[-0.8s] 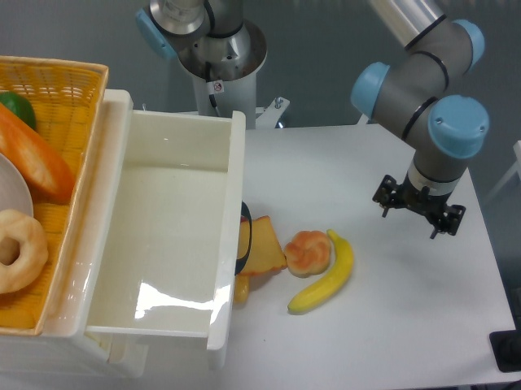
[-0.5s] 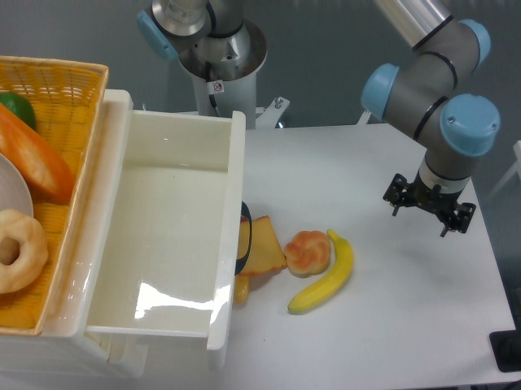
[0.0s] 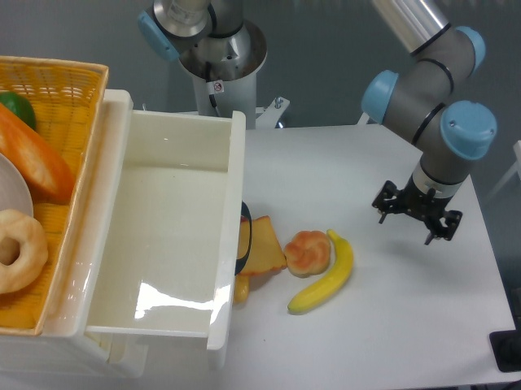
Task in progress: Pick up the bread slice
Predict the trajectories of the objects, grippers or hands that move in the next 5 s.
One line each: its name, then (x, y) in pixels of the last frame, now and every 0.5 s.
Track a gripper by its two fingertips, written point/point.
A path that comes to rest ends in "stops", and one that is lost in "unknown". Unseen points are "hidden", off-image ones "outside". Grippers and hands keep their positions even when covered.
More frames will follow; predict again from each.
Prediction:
gripper: (427, 240)/(385, 221) (377, 238)/(339, 216) (327, 244)/(292, 218) (301, 235)/(273, 205) (285, 230)/(258, 199) (273, 231)/(249, 202) (271, 235)/(248, 207) (268, 235)/(252, 216) (265, 232)/(257, 223) (274, 240)/(256, 220) (297, 257)/(267, 226)

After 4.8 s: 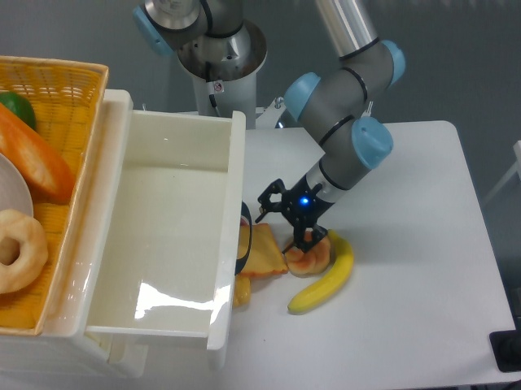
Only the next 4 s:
bread slice: (255, 255) (255, 255) (255, 255) (254, 258) (245, 260) (250, 266) (267, 272) (319, 272) (393, 246)
gripper: (286, 248)/(260, 218) (296, 276)/(267, 243) (291, 281)/(263, 248) (277, 286)/(252, 252) (267, 271)/(263, 265) (258, 268)/(258, 268) (285, 279)/(285, 279) (342, 273)/(342, 273) (424, 244)/(424, 244)

